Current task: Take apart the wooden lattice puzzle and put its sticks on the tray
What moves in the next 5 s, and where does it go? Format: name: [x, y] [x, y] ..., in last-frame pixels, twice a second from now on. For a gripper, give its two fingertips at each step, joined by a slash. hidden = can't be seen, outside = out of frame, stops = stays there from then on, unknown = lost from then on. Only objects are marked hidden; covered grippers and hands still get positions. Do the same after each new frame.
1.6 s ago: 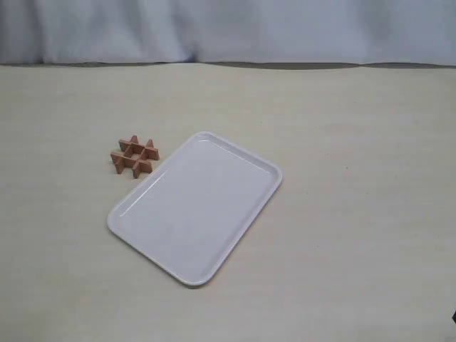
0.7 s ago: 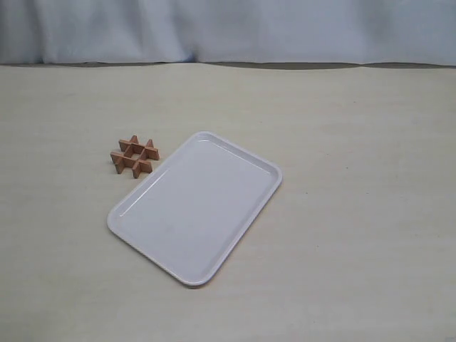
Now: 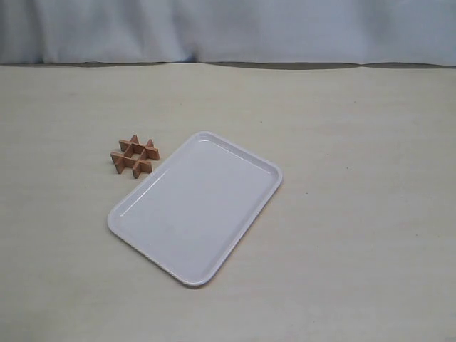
notched wooden stick: [139, 150] [139, 150] [139, 150] [139, 150] [139, 150] [139, 150] [138, 150] [134, 148] [128, 125] [183, 132] [203, 147]
robot's right gripper: outside outside [287, 97]/[290, 96] [167, 145]/[169, 143] [157, 152]/[172, 139] [153, 161]/[165, 146] [144, 162]/[153, 148] [146, 158]/[148, 155] [141, 130]/[143, 127] [200, 148]/[203, 146] [214, 152]/[216, 150]

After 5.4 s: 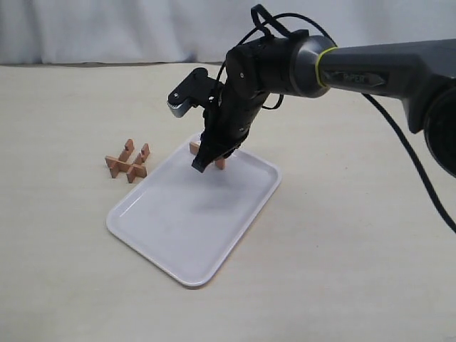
notched wooden stick: [126, 167] [126, 167] [126, 167] [126, 167] [128, 164] [130, 162] [124, 137] [187, 165] [232, 191] [238, 194] [238, 194]
robot's right gripper: [211, 159]/[220, 147] [164, 151]/[181, 131] [132, 176]/[147, 154] [132, 176]/[146, 155] [141, 180]/[153, 161] [146, 172]/[148, 169] [144, 147]/[146, 144] [200, 173]/[202, 169] [252, 199]/[257, 194] [205, 169]/[231, 146] [123, 148]/[155, 130]

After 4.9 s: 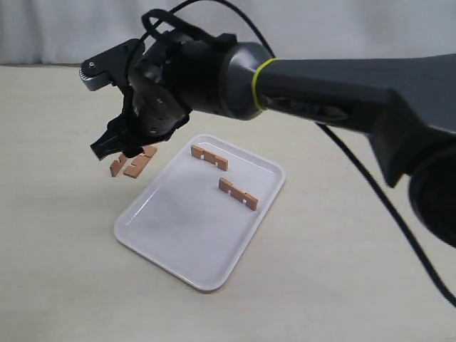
notched wooden stick: [123, 157] [123, 157] [123, 157] hidden [119, 149] [181, 163] [195, 179] [199, 186] stops
robot's right gripper: [131, 145]/[163, 126] [100, 155]/[133, 139] [107, 157]/[131, 149] [112, 143]/[116, 142] [104, 159]/[108, 156] [187, 165]/[190, 162] [193, 177]/[195, 174] [184, 176]/[206, 160] [113, 133]/[140, 122] [121, 156]/[158, 141] [124, 153]/[162, 146]

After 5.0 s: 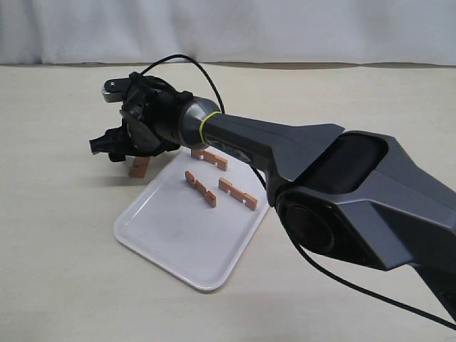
notched wooden stick: [141, 161] [142, 161] [134, 133] [153, 164] [185, 186] [197, 206] [205, 219] stops
robot's right gripper: [124, 153]/[162, 146] [135, 151]/[155, 147] [123, 123]/[140, 118] [141, 166]/[154, 155] [171, 195]/[182, 182] [183, 211]/[197, 190] [175, 188]/[192, 165] [201, 153]/[203, 151] [392, 151]/[395, 151] outside outside

